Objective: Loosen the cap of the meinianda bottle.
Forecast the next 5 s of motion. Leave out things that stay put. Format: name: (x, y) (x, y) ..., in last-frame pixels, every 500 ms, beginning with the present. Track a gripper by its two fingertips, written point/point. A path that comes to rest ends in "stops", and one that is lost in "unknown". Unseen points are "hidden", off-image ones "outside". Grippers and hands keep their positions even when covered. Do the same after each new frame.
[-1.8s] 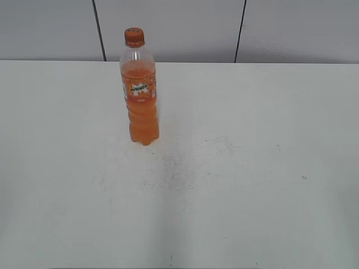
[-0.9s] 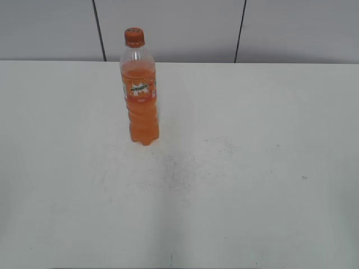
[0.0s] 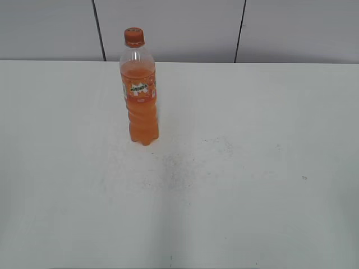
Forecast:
robot's left gripper: outside outside outside outside (47, 69)/(52, 78) (110, 89)/(112, 103) (145, 99)/(146, 115) (149, 101)/(150, 113) stops
robot's right gripper: outside outside outside outside outside outside outside outside outside outside (203, 9)/(225, 5)

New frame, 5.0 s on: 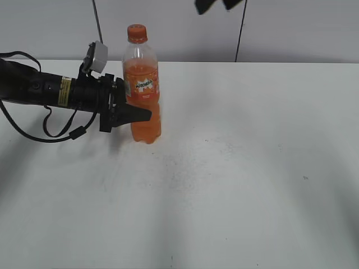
orange Mirinda soda bottle: (142, 90) (162, 93) (181, 97) (205, 101) (232, 106) (233, 107) stops
orange bottle cap: (137, 32) (160, 36) (182, 40) (210, 45) (242, 52) (243, 53) stops
robot's left gripper: (150, 101)/(151, 113) (157, 102)/(158, 114) (177, 106)/(179, 118) (220, 112)/(225, 126) (232, 115)/(239, 130) (233, 117)/(239, 131) (233, 119)/(239, 133) stops
robot's right gripper: (203, 9)/(225, 5) (146, 15)/(168, 14) (164, 5)/(185, 3) (259, 29)/(281, 24) (248, 42)/(268, 37) (231, 51)/(250, 47) (237, 56)/(249, 51) (247, 62)/(243, 49) (243, 49)/(240, 27) (251, 33)/(276, 31) (235, 51)/(257, 50)

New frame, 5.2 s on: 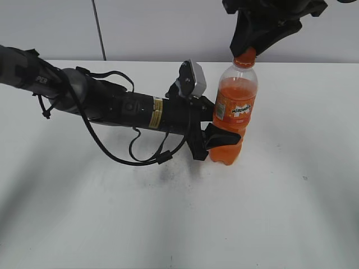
robot's right gripper: (238, 51)/(252, 50) (243, 56)/(244, 44) (241, 56)/(243, 36) (238, 36)/(265, 34) (236, 49)/(256, 48) (235, 52)/(250, 51) (236, 55)/(248, 52) (243, 61)/(240, 48) (242, 59)/(240, 35) (237, 35)/(265, 36) (231, 56)/(256, 57)

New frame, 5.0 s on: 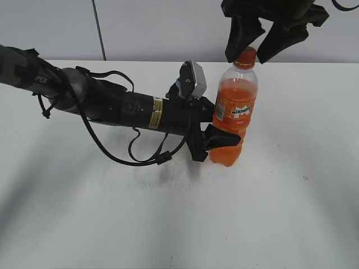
robot's right gripper: (231, 56)/(257, 57) (236, 59)/(247, 54) (243, 64)/(238, 51) (243, 51)/(247, 27) (237, 43)/(267, 45) (238, 54)/(253, 54) (246, 60)/(244, 47) (246, 64)/(242, 41) (241, 31)/(272, 27) (231, 54)/(257, 52) (237, 58)/(251, 56)

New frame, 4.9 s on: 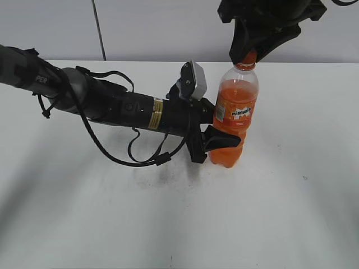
orange bottle cap: (246, 56) (245, 57) (246, 55) (246, 55) (246, 55) (246, 55) (245, 55) (247, 34) (334, 23) (323, 95) (305, 123)
robot's right gripper: (236, 58)/(251, 56) (245, 64)/(242, 51) (246, 69)/(239, 45) (234, 31)/(257, 18) (233, 46)/(263, 44) (236, 56)/(251, 55) (245, 61)/(243, 48) (240, 41)/(242, 29) (329, 17)/(343, 13) (315, 97)/(329, 96) (296, 124)/(309, 123)

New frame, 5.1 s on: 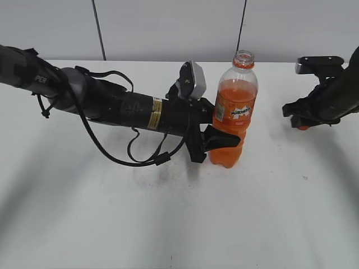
orange bottle cap: (303, 125) (299, 133) (293, 134) stops
robot's left gripper: (235, 123)/(239, 138) (234, 122)/(239, 137) (234, 123)/(239, 137) (222, 116)/(228, 136) (186, 126)/(186, 144) (119, 48)/(135, 65) (30, 67)/(53, 78) outside/(11, 24) outside outside outside
robot's right gripper: (295, 125)/(307, 124) (291, 133)/(303, 132) (284, 138)/(309, 137) (286, 131)/(313, 130) (292, 115)/(320, 113) (306, 55)/(334, 45) (327, 14)/(358, 8) outside outside outside outside

